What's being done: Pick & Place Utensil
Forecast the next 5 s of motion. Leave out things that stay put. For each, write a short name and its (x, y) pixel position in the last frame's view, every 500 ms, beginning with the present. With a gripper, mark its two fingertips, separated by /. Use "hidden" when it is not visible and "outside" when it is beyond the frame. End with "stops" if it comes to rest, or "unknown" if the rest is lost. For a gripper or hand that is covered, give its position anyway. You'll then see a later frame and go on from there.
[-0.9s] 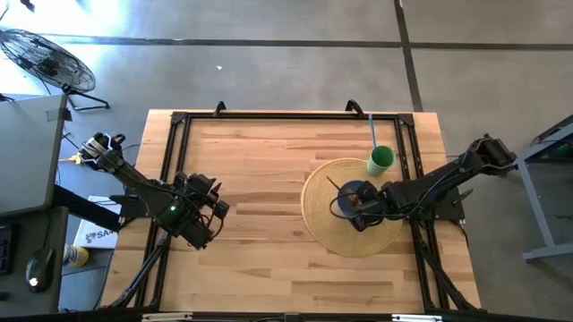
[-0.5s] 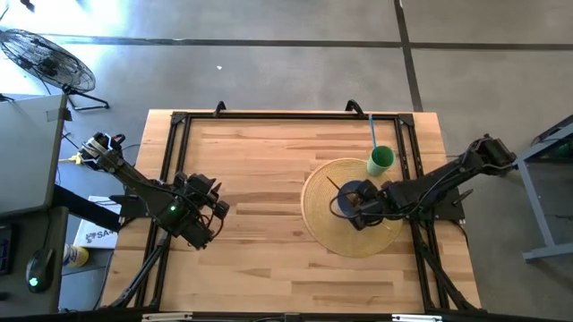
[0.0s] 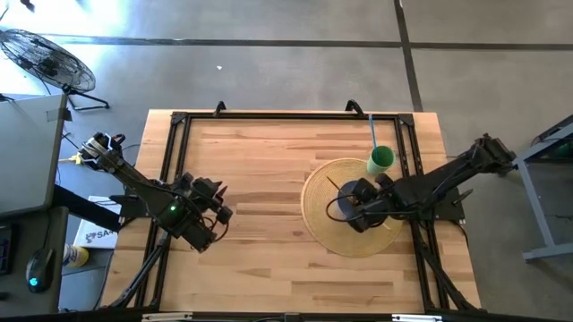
robot's left gripper: (223, 182)/(227, 186) (232, 182)/(236, 187) (254, 187)/(258, 192) (277, 192)/(279, 197) (265, 190)/(266, 195) (245, 181)/(246, 187) (237, 171)/(238, 176) (226, 166)/(227, 171) (228, 169)/(229, 174) stops
robot's right gripper: (356, 201)/(357, 199) (351, 210)/(351, 209) (341, 213)/(341, 213) (359, 201)/(359, 201) (367, 187)/(367, 187) (370, 181)/(370, 180) (363, 193)/(363, 193) (368, 193)/(368, 193) (370, 198)/(370, 198) (367, 196)/(367, 196) (360, 182)/(360, 182)

